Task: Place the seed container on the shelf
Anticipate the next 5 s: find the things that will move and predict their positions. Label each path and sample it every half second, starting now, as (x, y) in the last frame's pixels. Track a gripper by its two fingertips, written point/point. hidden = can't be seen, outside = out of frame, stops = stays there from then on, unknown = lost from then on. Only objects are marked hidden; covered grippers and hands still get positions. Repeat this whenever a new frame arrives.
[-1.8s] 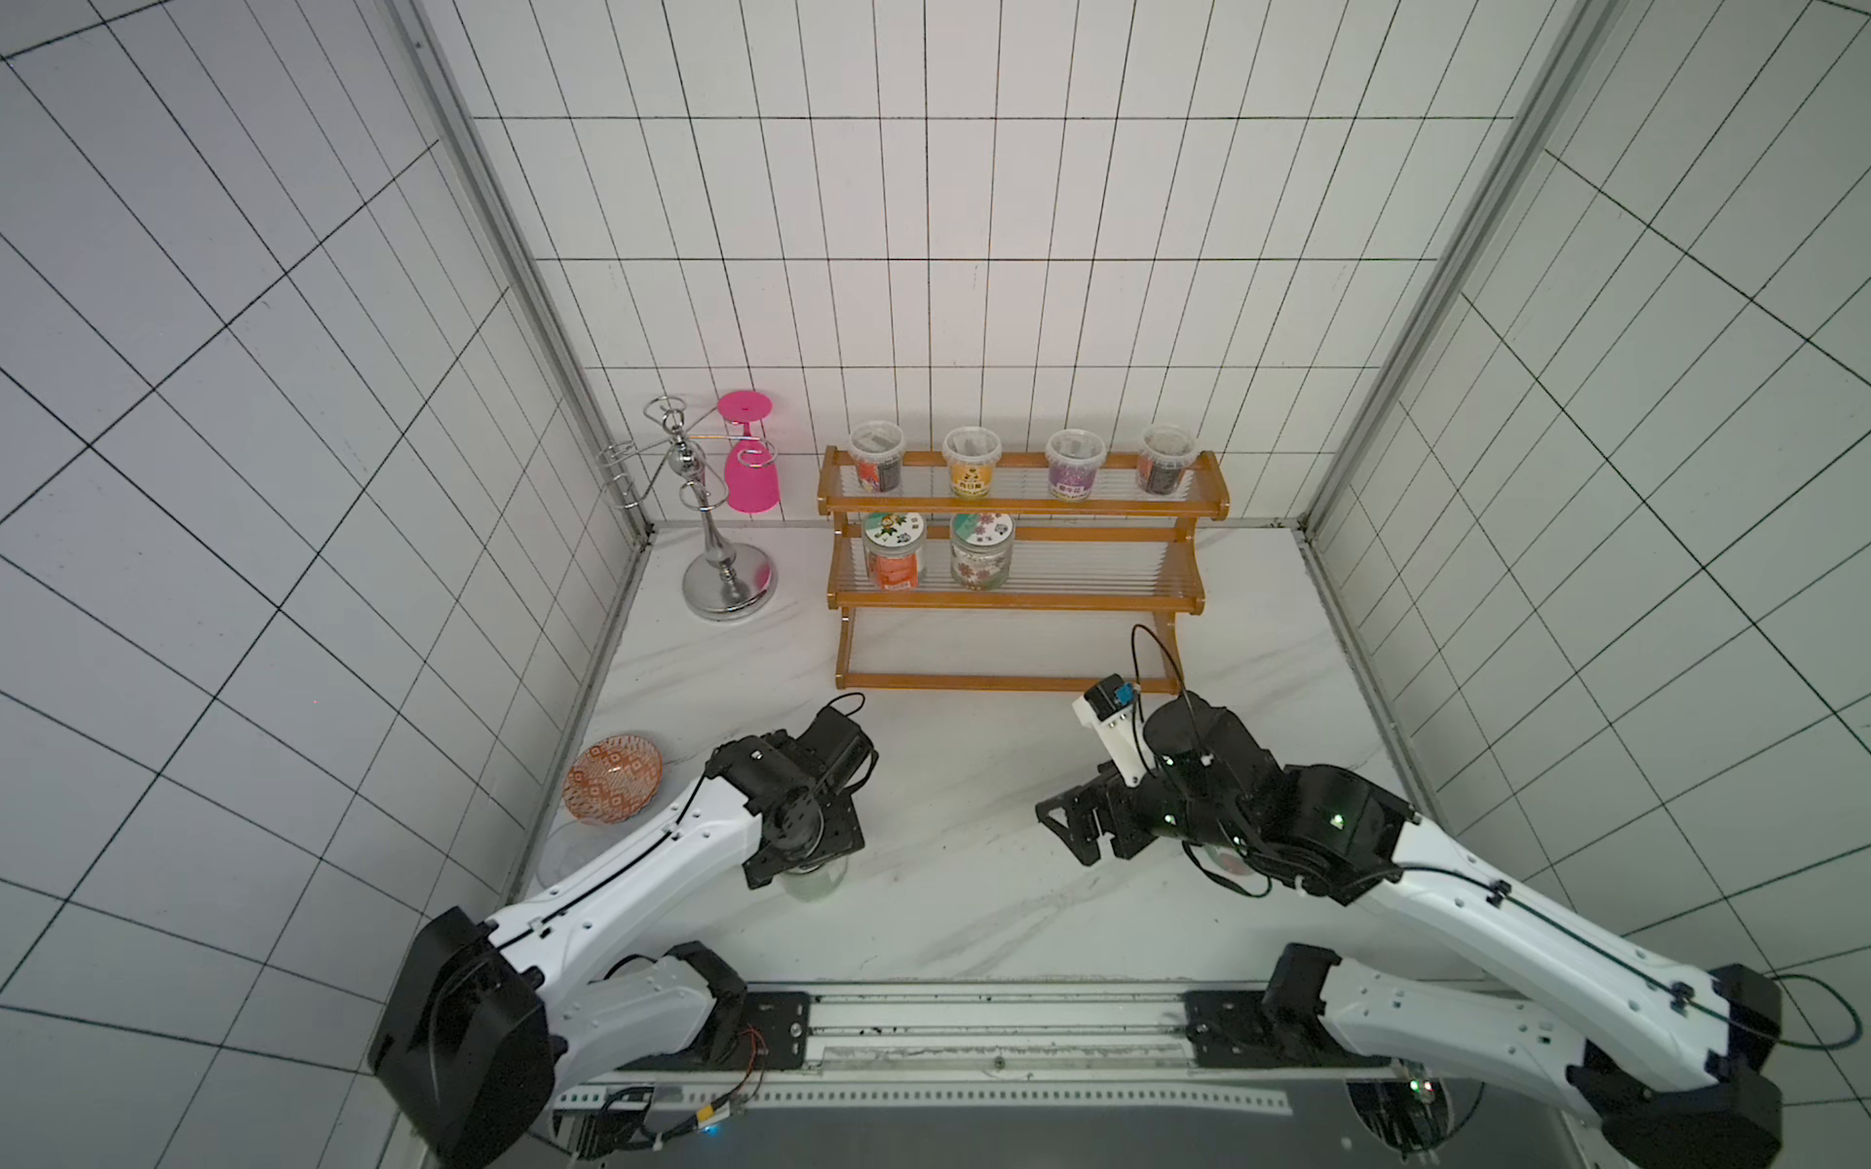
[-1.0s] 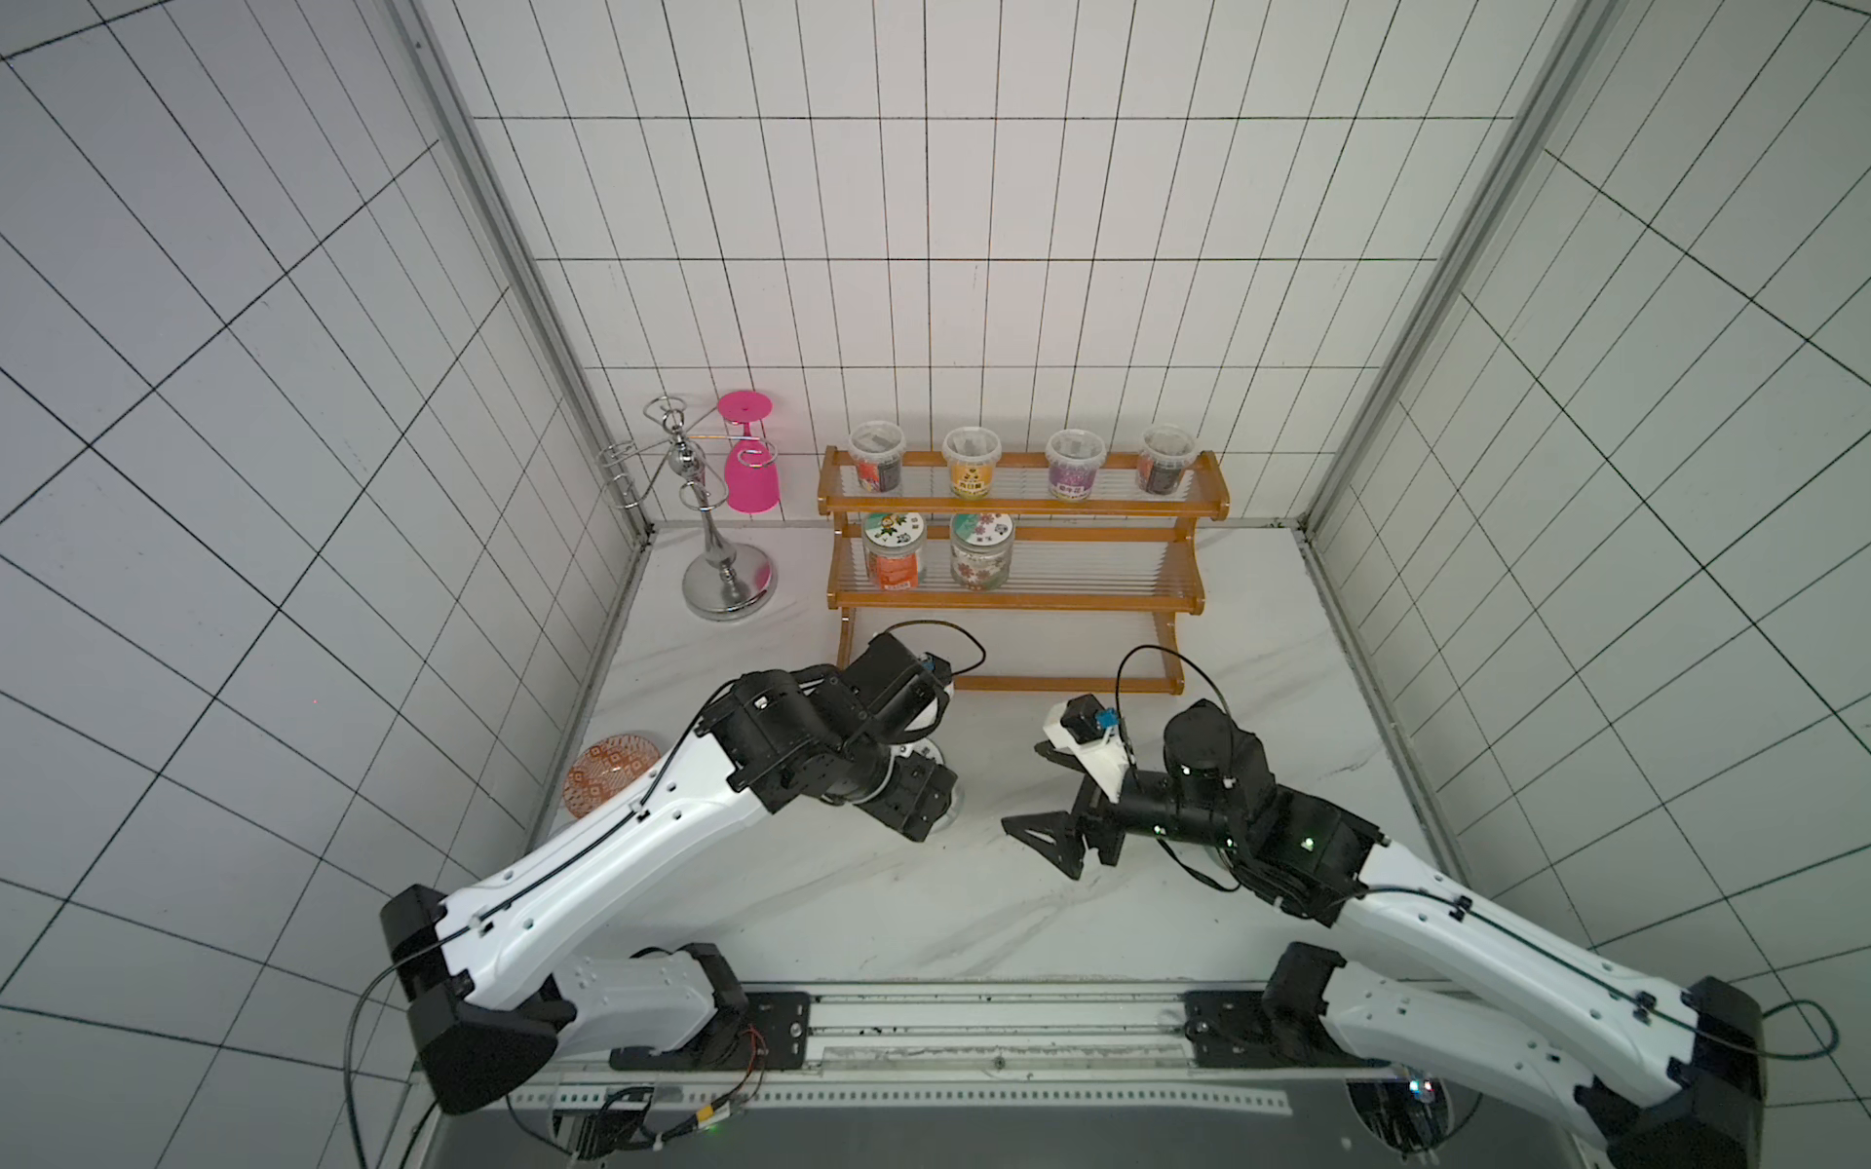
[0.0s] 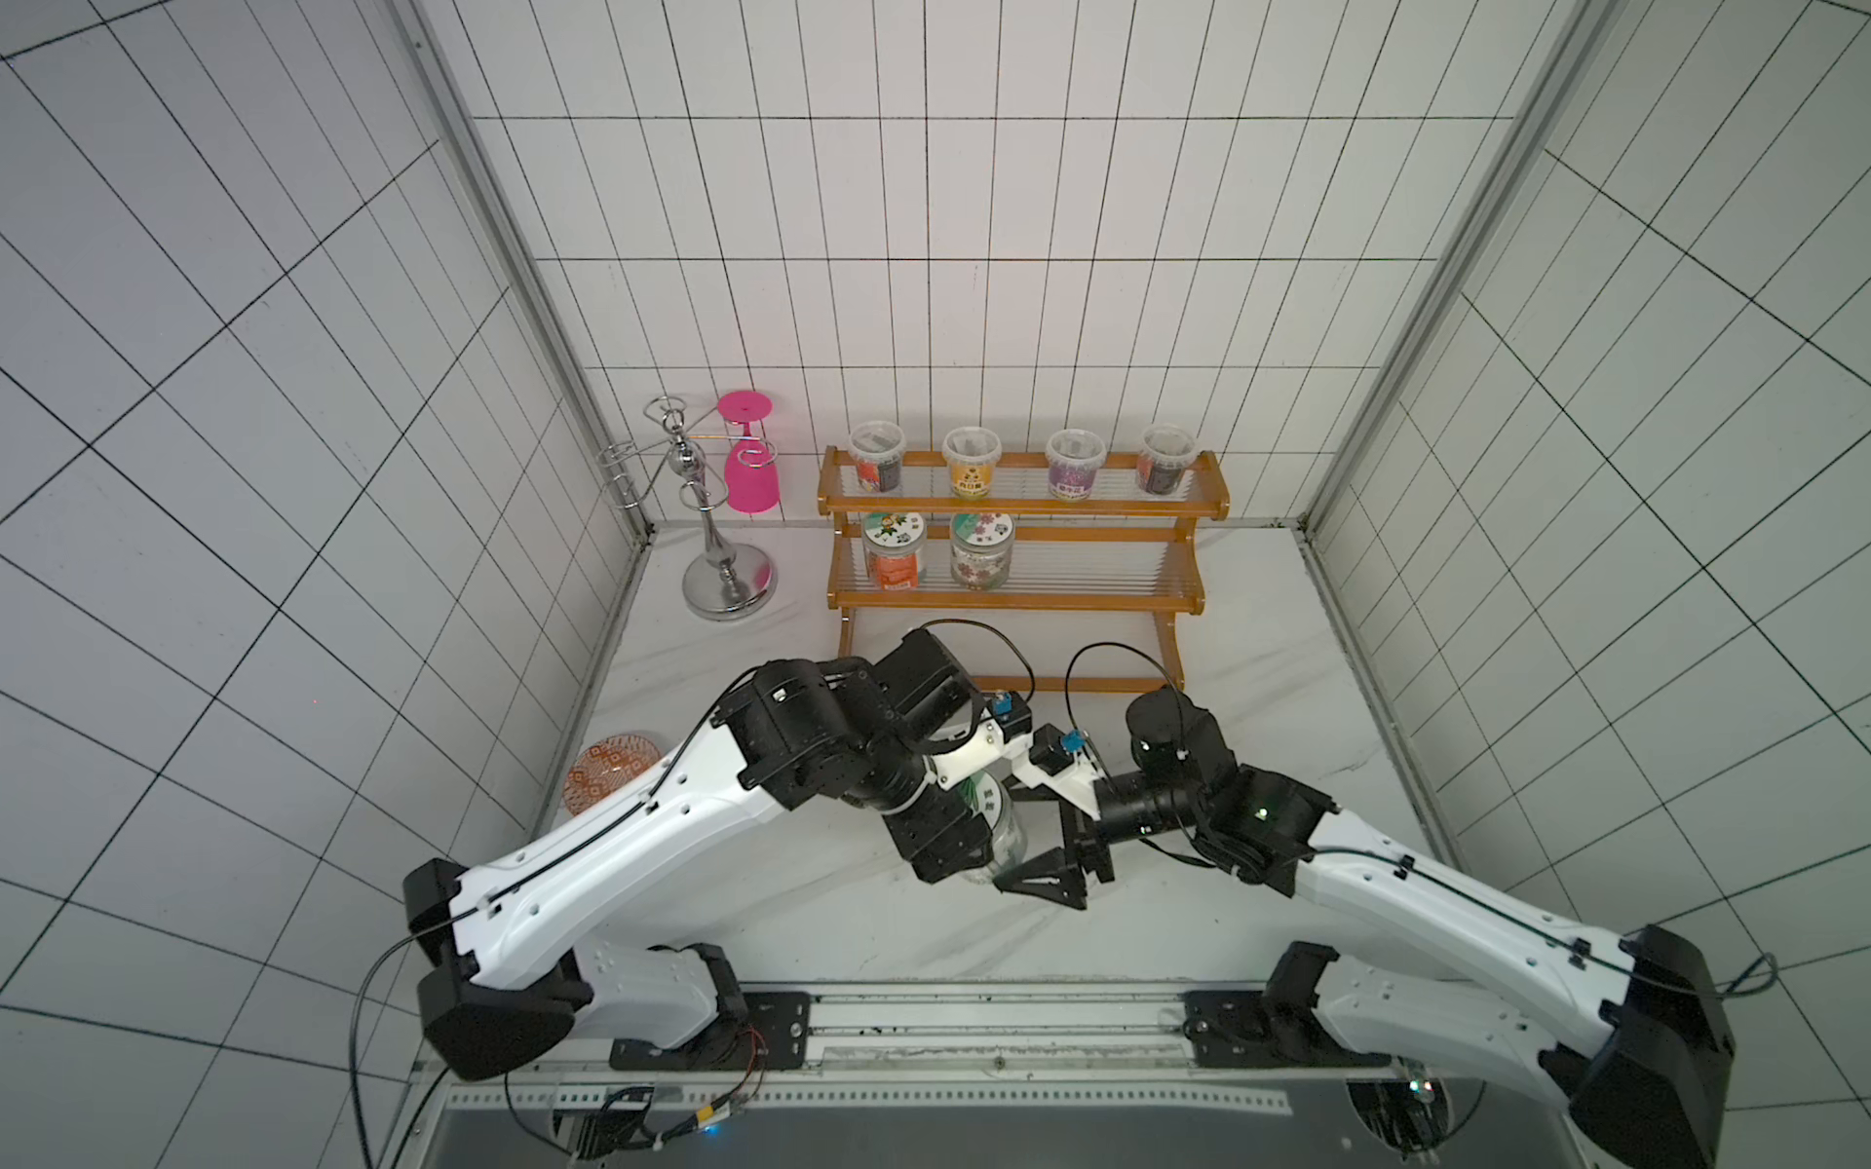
seed container with green leaf label: (985, 821) (999, 816) (1025, 807) (1035, 798) (1033, 795) (1023, 774) (1044, 691) (1078, 620) (1084, 572) (1081, 558) (1080, 554)
robot's left gripper: (947, 794)/(986, 862) (952, 793)/(992, 858) (971, 791)/(1023, 839) (971, 779)/(1032, 812) (972, 778)/(1034, 808) (967, 758)/(1039, 797) (898, 702)/(969, 748) (886, 704)/(958, 750) (868, 702)/(942, 748) stops
robot's right gripper: (994, 885)/(990, 799) (998, 869)/(1007, 785) (998, 856)/(1010, 764) (1002, 834)/(1027, 745) (997, 839)/(1018, 753) (1002, 823)/(1019, 756) (1026, 731)/(1060, 682) (1054, 639)/(1101, 615) (1059, 590)/(1105, 571) (1056, 574)/(1101, 558) (1049, 562)/(1098, 544)

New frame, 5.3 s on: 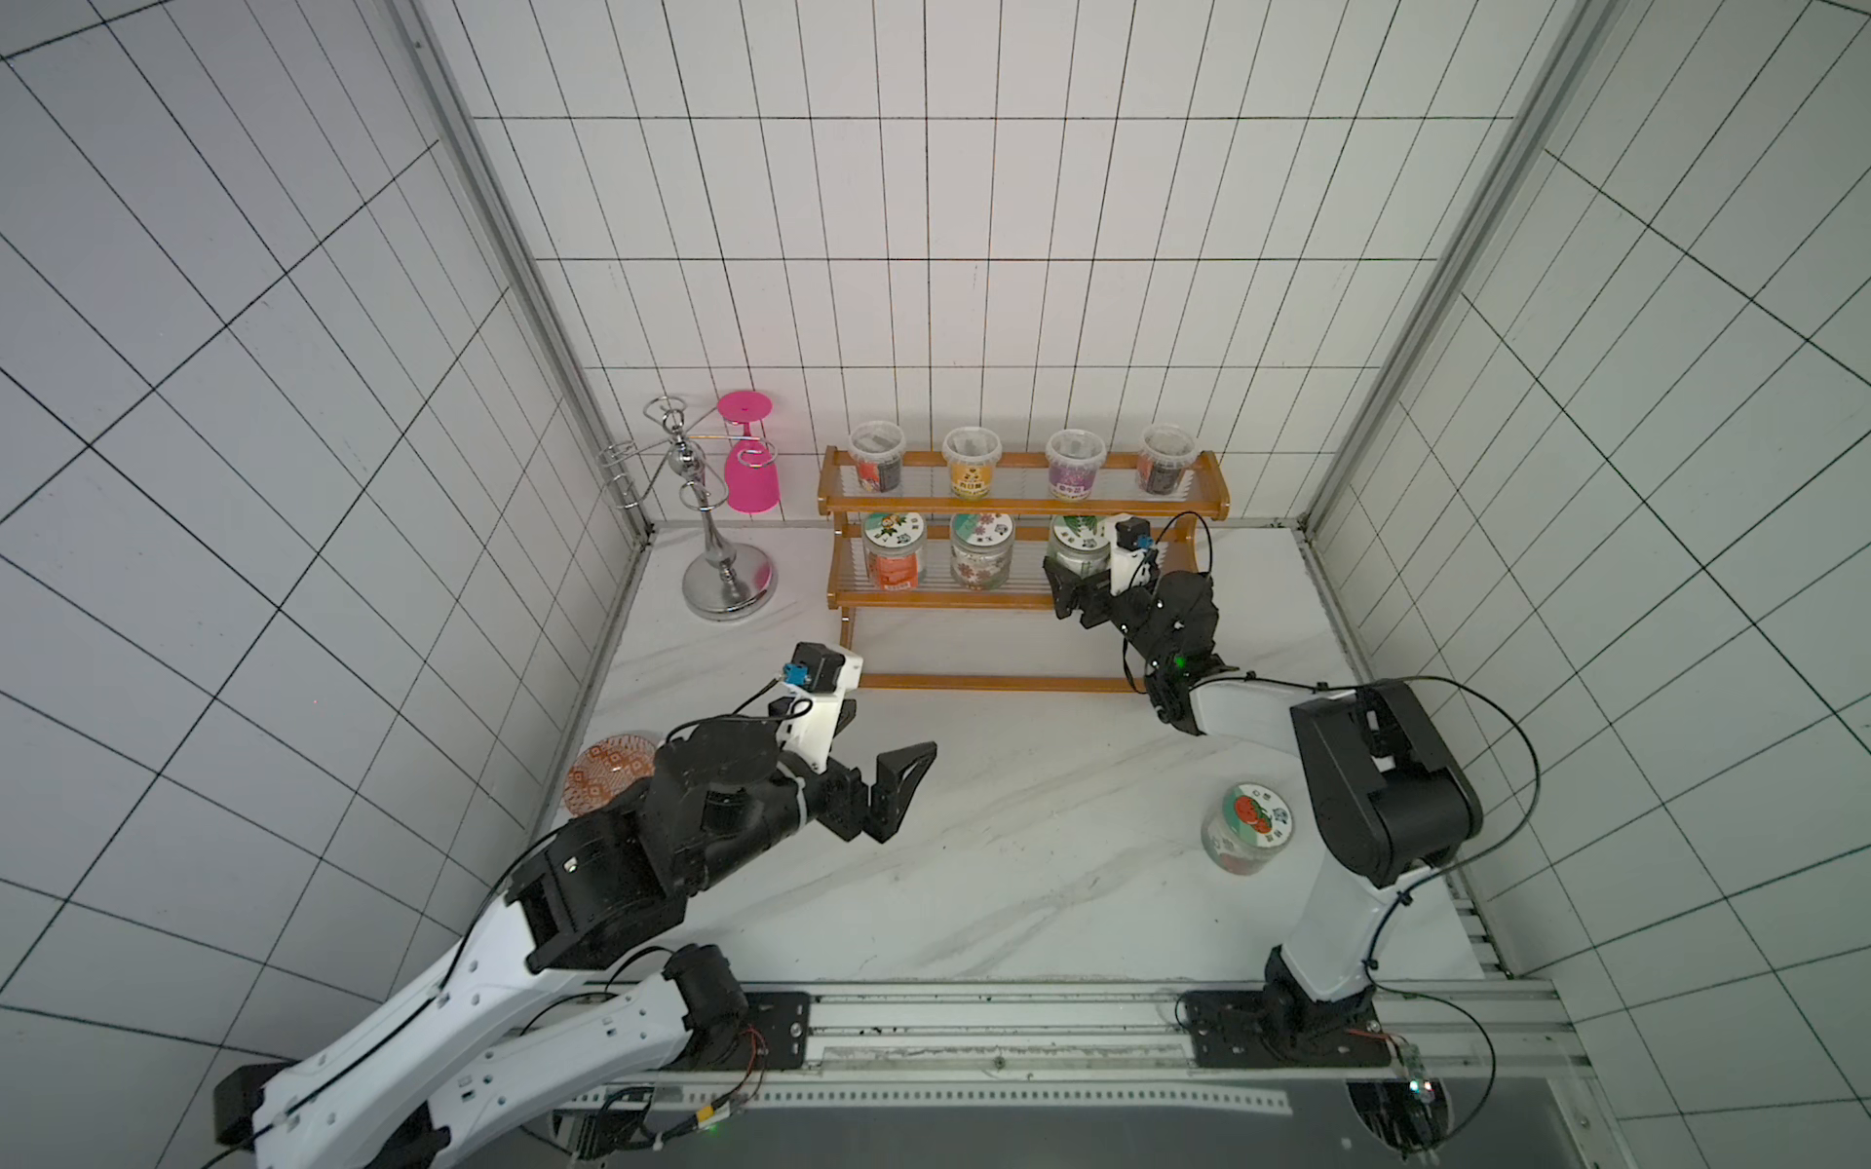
seed container with red tomato label: (1245, 827) (1245, 827) (1245, 827) (1245, 827) (1245, 827) (1245, 827) (1245, 827) (1245, 827) (1237, 825) (1142, 766) (1043, 737)
robot's left gripper: (858, 707)/(933, 748) (863, 713)/(937, 756) (924, 724)/(994, 773) (1070, 746)/(1129, 816) (1151, 790)/(1189, 865) (1205, 781)/(1233, 859) (1237, 778)/(1261, 855) (1240, 790)/(1263, 866) (1241, 796)/(1261, 855) (1134, 743)/(1162, 798) (1025, 701)/(1058, 761)
robot's right gripper: (1049, 558)/(1108, 537) (1066, 573)/(1128, 550) (1128, 621)/(1200, 597) (1224, 657)/(1314, 658) (1270, 670)/(1363, 691) (1274, 672)/(1365, 697) (1270, 666)/(1360, 688) (1266, 653)/(1355, 674) (1261, 648)/(1348, 666) (1205, 656)/(1275, 646) (1144, 688)/(1175, 638)

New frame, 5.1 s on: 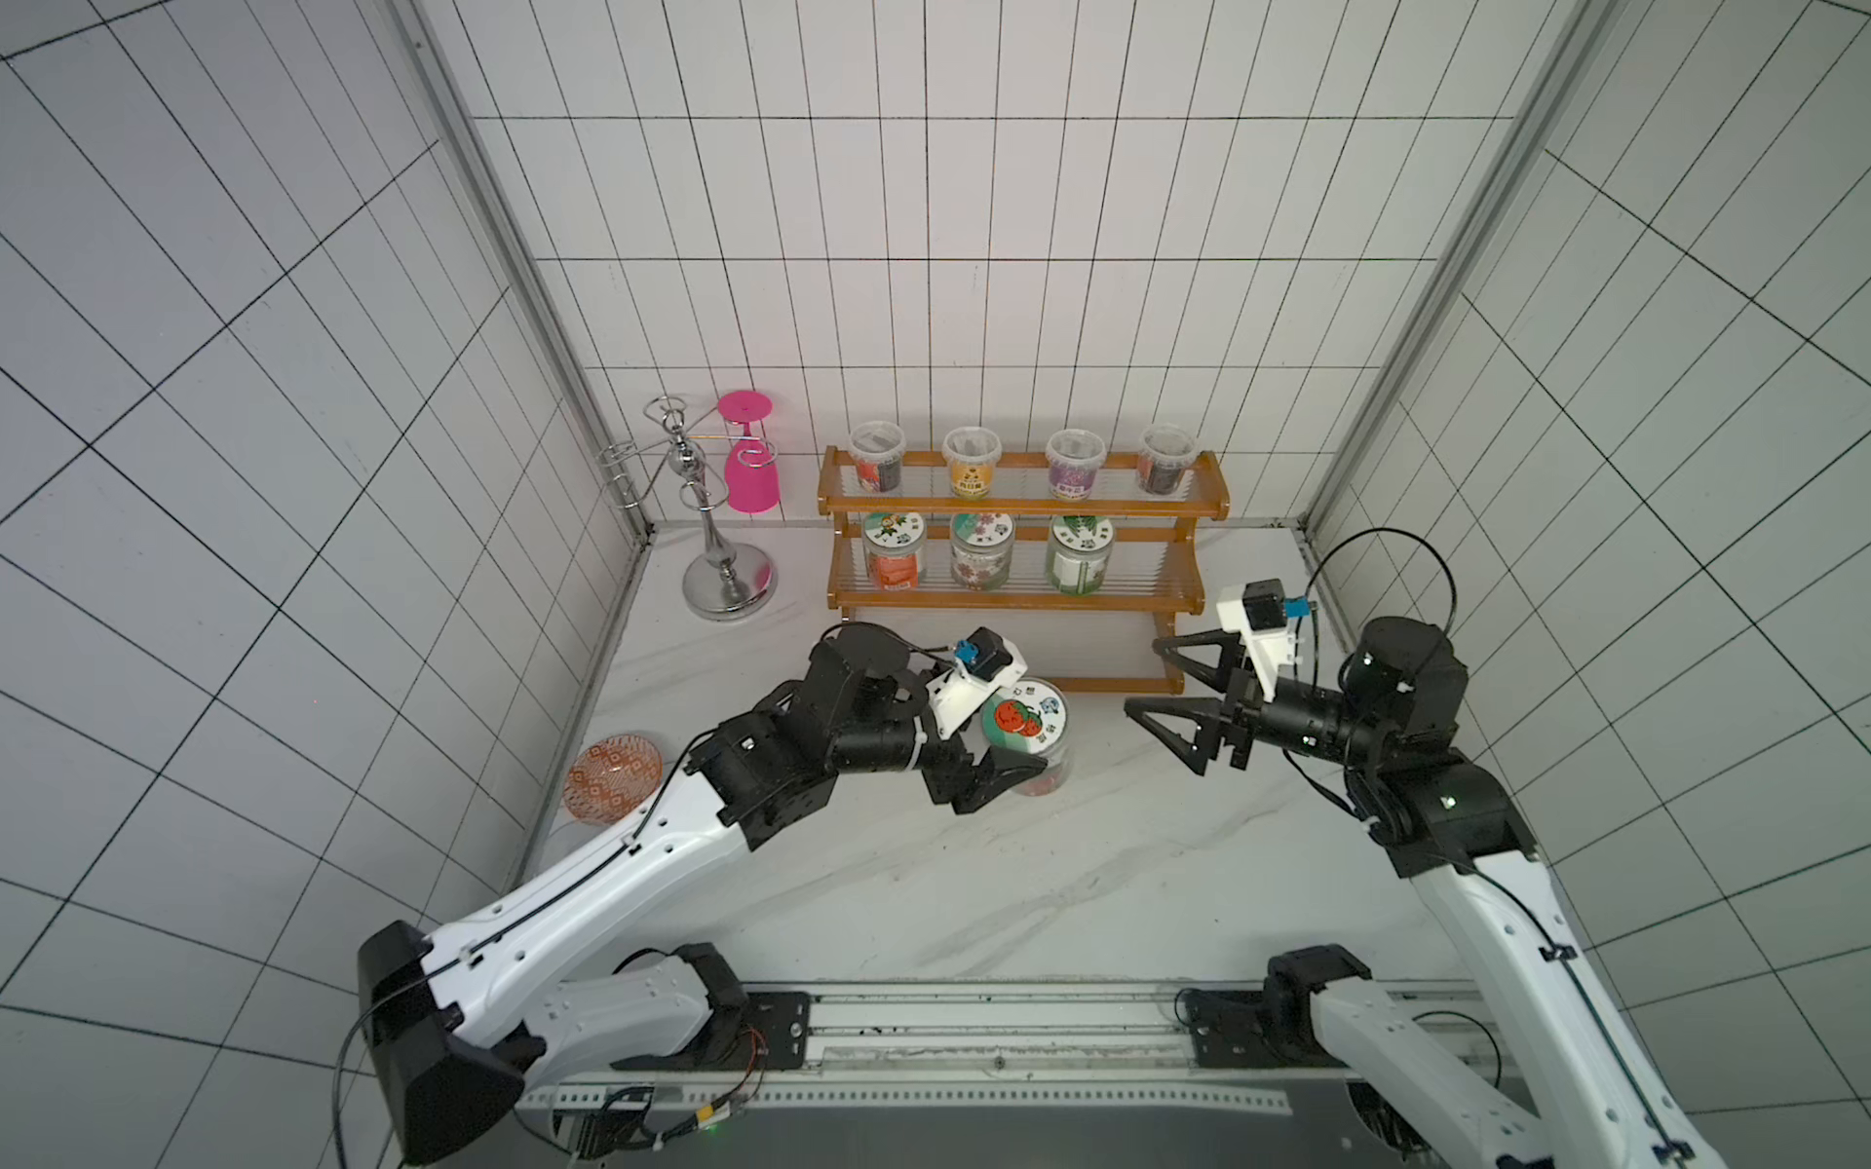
seed container with red tomato label: (1023, 734) (1005, 759) (994, 774) (996, 779) (997, 783) (1034, 746) (1102, 677) (1164, 605) (1164, 584) (1164, 564) (1155, 553)
robot's left gripper: (1008, 702)/(1041, 765) (980, 732)/(1008, 803) (980, 738)/(1005, 809) (983, 739)/(1005, 815) (986, 746)/(1006, 822) (956, 706)/(992, 803) (920, 702)/(966, 796) (906, 706)/(954, 799) (898, 709)/(947, 800) (887, 714)/(938, 804) (885, 718)/(937, 807)
robot's right gripper: (1127, 704)/(1152, 647) (1057, 777)/(1071, 689) (1019, 828)/(1021, 729) (1005, 841)/(1003, 744) (1002, 831)/(1001, 754) (1013, 823)/(1017, 749) (1085, 702)/(1126, 656) (1156, 619)/(1213, 602) (1158, 581)/(1214, 570) (1145, 559)/(1199, 548) (1132, 560)/(1183, 549)

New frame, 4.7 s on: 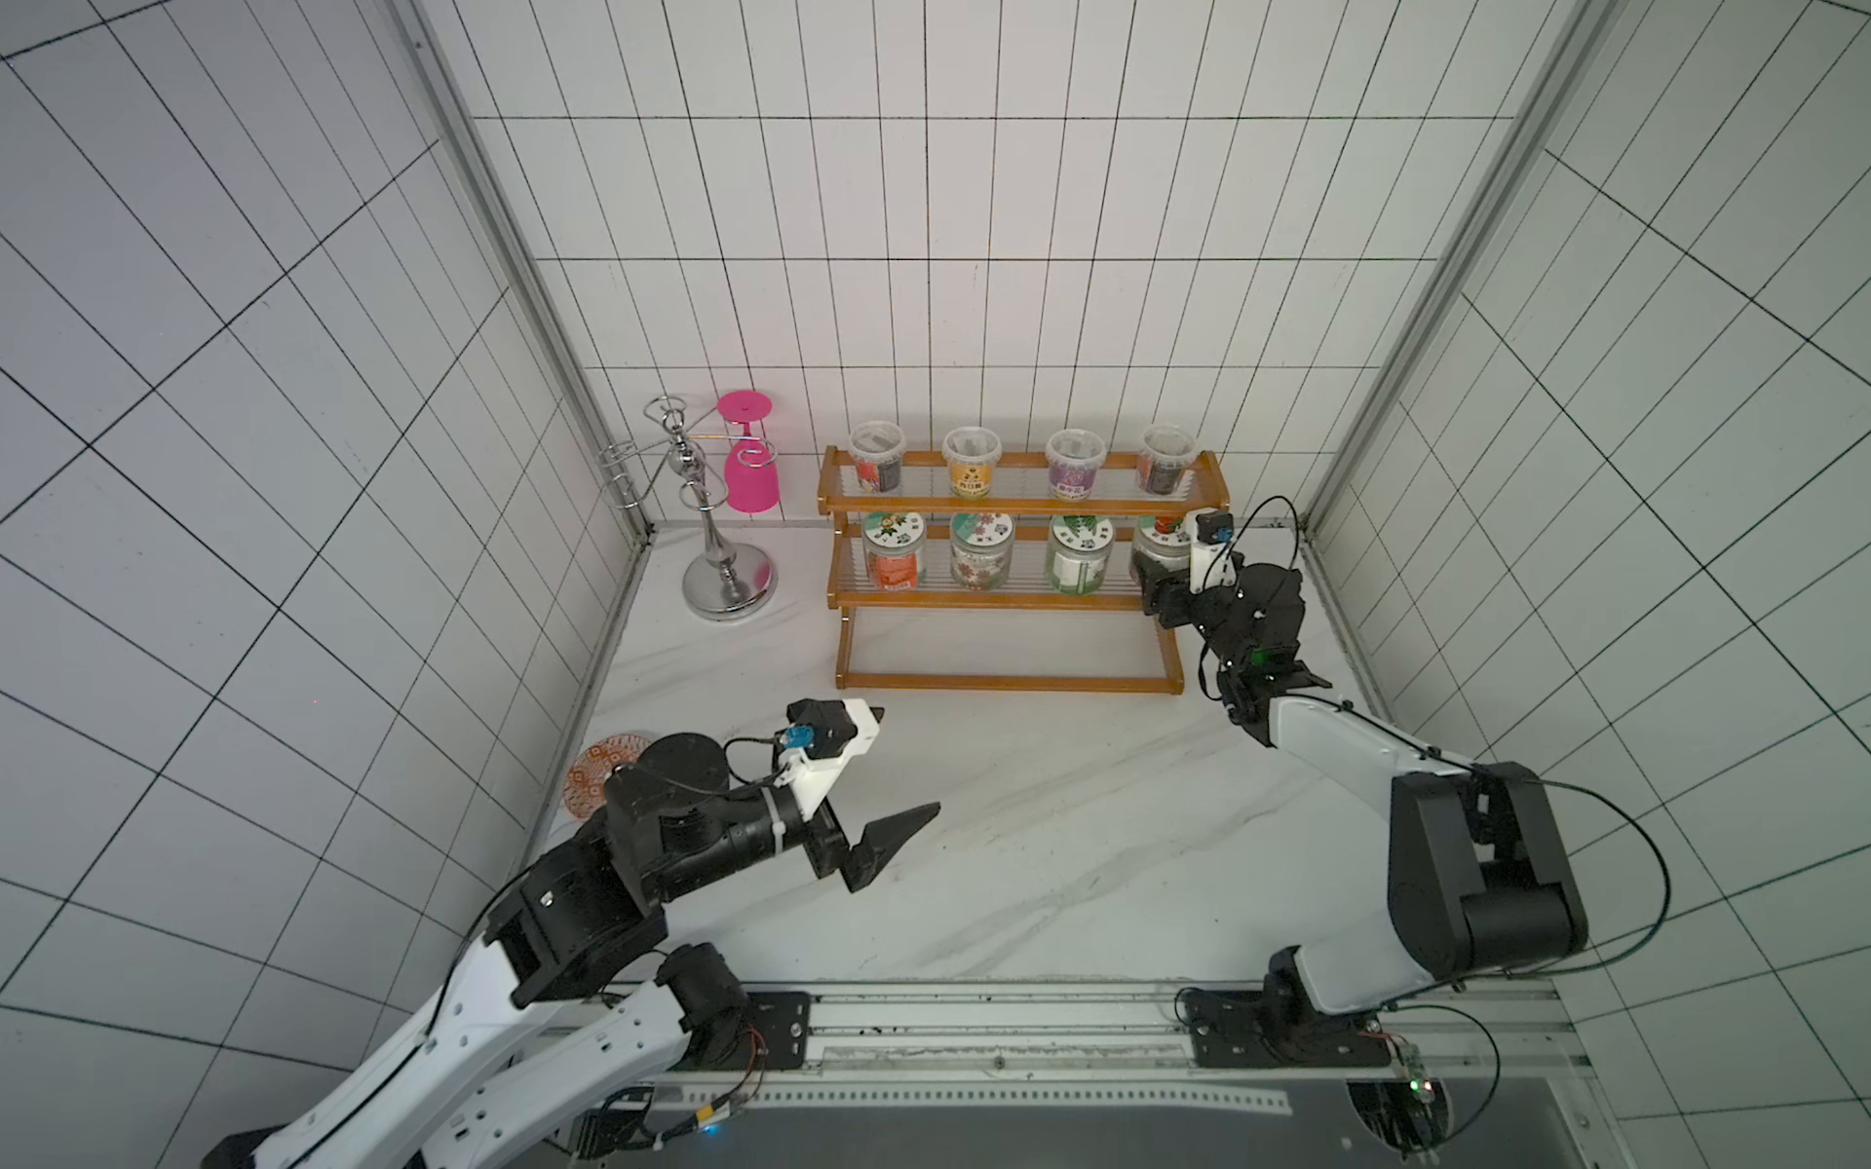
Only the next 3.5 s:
robot's left gripper: (886, 716)/(937, 806) (885, 719)/(937, 807) (886, 721)/(938, 808) (885, 711)/(940, 794) (844, 657)/(924, 698) (739, 669)/(819, 661) (705, 683)/(779, 669) (694, 671)/(764, 655)
robot's right gripper: (1141, 554)/(1194, 543) (1129, 560)/(1180, 549) (1123, 560)/(1185, 546) (1144, 546)/(1216, 528) (1180, 612)/(1258, 601) (1200, 693)/(1280, 696) (1193, 696)/(1268, 697) (1217, 686)/(1290, 694)

